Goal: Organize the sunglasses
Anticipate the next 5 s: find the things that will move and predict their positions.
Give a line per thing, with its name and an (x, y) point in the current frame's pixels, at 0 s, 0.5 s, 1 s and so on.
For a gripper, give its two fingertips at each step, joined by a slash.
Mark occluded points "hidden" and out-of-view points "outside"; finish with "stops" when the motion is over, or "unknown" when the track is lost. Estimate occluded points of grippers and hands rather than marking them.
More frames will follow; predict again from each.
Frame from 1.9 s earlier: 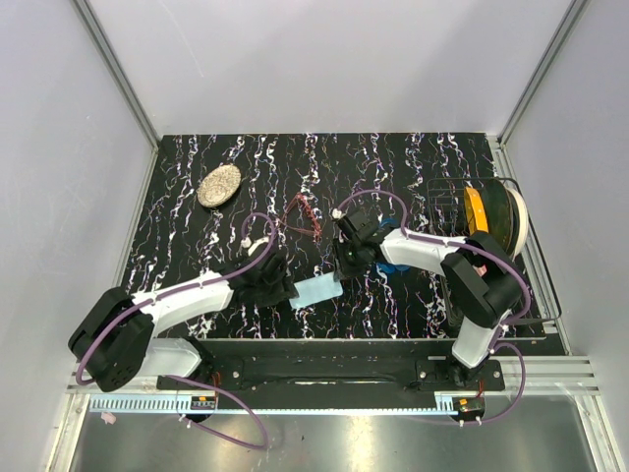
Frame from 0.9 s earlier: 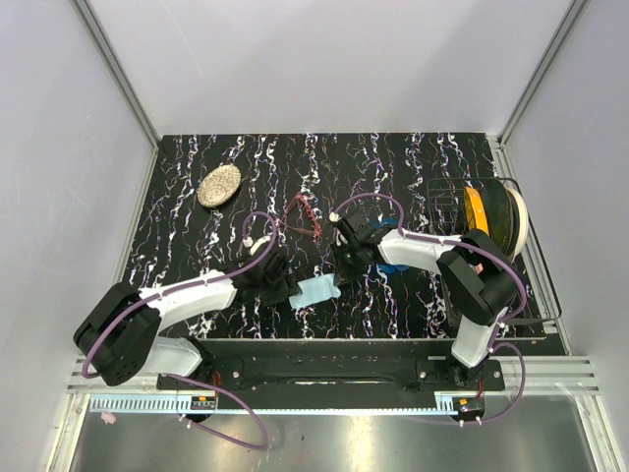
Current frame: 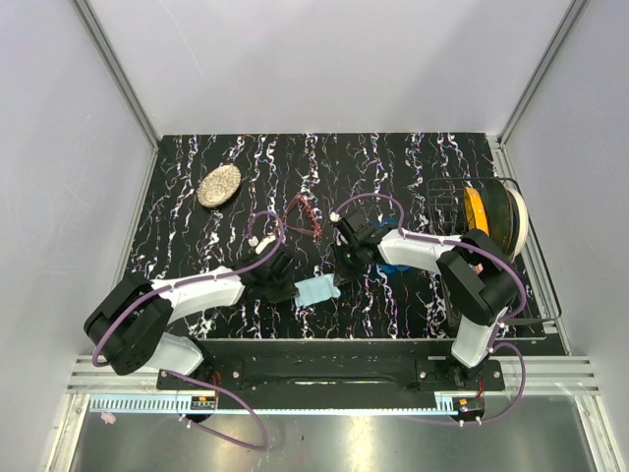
light blue cleaning cloth: (317, 290) (318, 290) (325, 272) (347, 249) (366, 232) (380, 234) (377, 239) (374, 244) (368, 251) (358, 260) (352, 266)
blue glasses case: (388, 246) (388, 246) (388, 246) (388, 246) (388, 246) (388, 246) (385, 248) (382, 249) (373, 253) (358, 260) (349, 264)
left gripper: (295, 298)/(299, 293) (296, 296)/(299, 291) (308, 274)/(311, 269) (333, 243)/(337, 239) (357, 222)/(361, 218) (370, 222)/(374, 219) (367, 229)/(371, 226) (363, 236)/(367, 233) (356, 247)/(360, 244) (343, 264)/(347, 261) (334, 274)/(338, 271)
right gripper: (335, 282)/(340, 285) (336, 282)/(341, 285) (338, 267)/(342, 271) (356, 258)/(360, 262) (372, 249)/(376, 253) (381, 244)/(385, 248) (377, 248)/(381, 252) (374, 252)/(378, 256) (369, 256)/(373, 260) (365, 261)/(370, 264) (363, 265)/(368, 267)

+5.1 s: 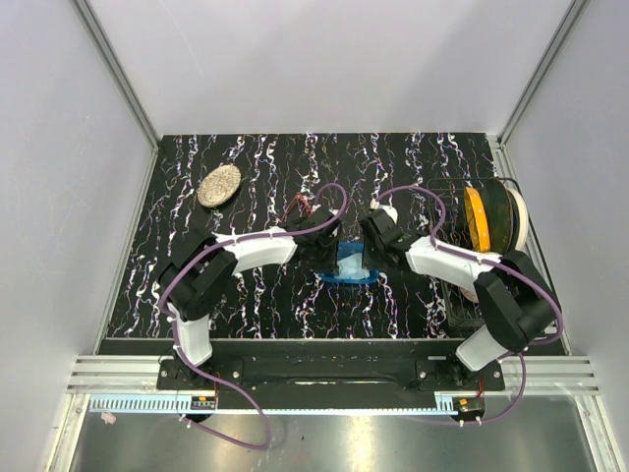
light blue cleaning cloth: (352, 266) (351, 260) (350, 252) (349, 255) (348, 261) (347, 266) (348, 273) (350, 279) stops
left gripper: (334, 273)/(338, 270) (334, 264)/(338, 261) (332, 255)/(337, 253) (329, 257)/(334, 255) (327, 261)/(332, 259) (326, 265)/(330, 263) (325, 274)/(330, 272) (327, 281)/(332, 278) (329, 288)/(334, 285) stops
right gripper: (363, 265)/(368, 267) (364, 261)/(368, 264) (363, 251)/(367, 255) (363, 252)/(367, 255) (363, 258)/(367, 260) (362, 261)/(367, 263) (363, 267)/(368, 269) (365, 273)/(370, 275) (367, 279)/(371, 281) stops

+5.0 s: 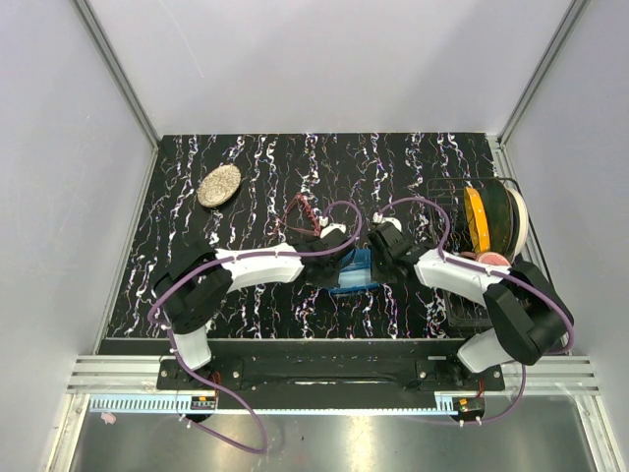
blue glasses case: (354, 271) (354, 270) (353, 270) (352, 269) (350, 269) (348, 272) (347, 272) (346, 271) (343, 267) stops
right gripper: (371, 279)/(376, 281) (372, 279)/(377, 281) (372, 273)/(379, 276) (370, 272)/(378, 276) (370, 268)/(379, 275) (362, 276)/(371, 281) (356, 278)/(365, 283) (352, 276)/(361, 282) (351, 272)/(359, 278) stops

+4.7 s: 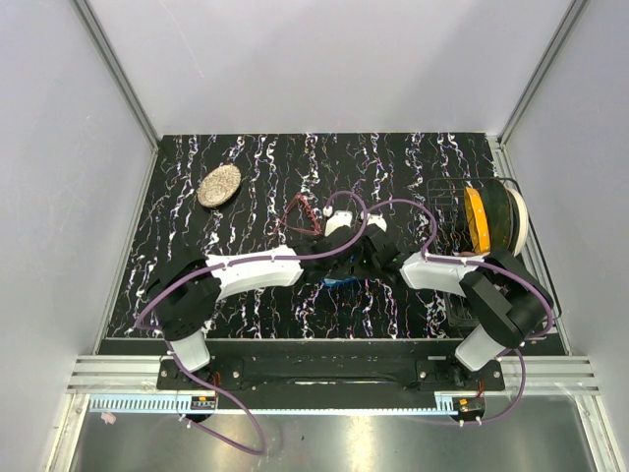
right gripper: (352, 272)/(359, 278) (349, 271)/(357, 277) (347, 270)/(355, 276) (347, 269)/(355, 275) (347, 269)/(355, 275) (347, 269)/(355, 275) (347, 269)/(355, 275) (347, 269)/(355, 275) (353, 270)/(360, 276) (365, 269)/(370, 275) (371, 270)/(376, 277)

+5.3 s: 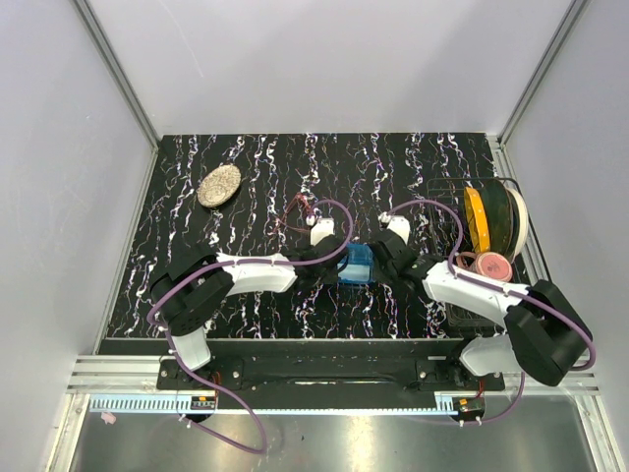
light blue cleaning cloth: (353, 272) (355, 275) (357, 284) (354, 295) (347, 299) (339, 301) (338, 298) (345, 285) stops
blue glasses case: (354, 265) (357, 267) (360, 276) (358, 288) (352, 293) (346, 294) (345, 293) (353, 283) stops
left gripper: (329, 284)/(338, 278) (332, 286)/(339, 281) (332, 292)/(339, 286) (326, 299)/(335, 291) (324, 299)/(333, 290) (321, 293)/(331, 283) (319, 284)/(329, 273) (325, 277)/(334, 268) (332, 274)/(342, 268) stops
right gripper: (372, 272)/(377, 280) (365, 273)/(377, 277) (360, 278)/(373, 277) (357, 285)/(368, 284) (357, 282)/(367, 289) (356, 285)/(365, 293) (356, 287)/(363, 296) (354, 280)/(362, 294) (345, 279)/(357, 294) stops

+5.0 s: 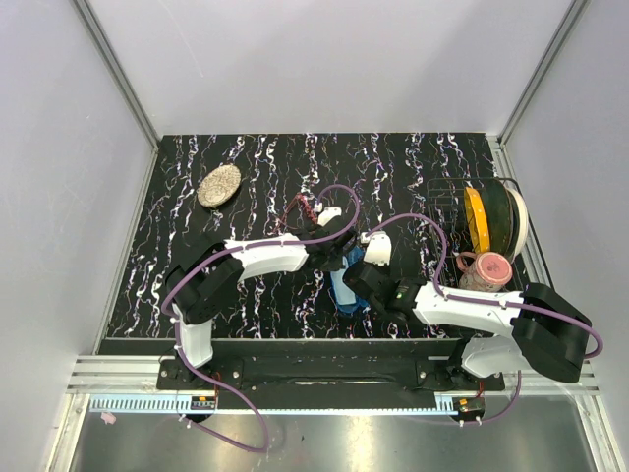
light blue cleaning cloth: (343, 285) (343, 285) (343, 285) (344, 285) (345, 284) (333, 294) (326, 302) (327, 301) (329, 299) (333, 298) (336, 295)
blue glasses case: (351, 282) (351, 282) (351, 282) (351, 282) (353, 280) (341, 291) (332, 296) (333, 295) (335, 294) (338, 291) (339, 287)
left gripper: (333, 271)/(342, 266) (335, 268)/(345, 265) (335, 269)/(346, 265) (335, 270)/(346, 266) (335, 268)/(348, 264) (317, 267)/(328, 264) (299, 281)/(310, 278) (308, 296)/(319, 293) (314, 299)/(324, 296) (318, 299)/(329, 295) (321, 300)/(334, 295)

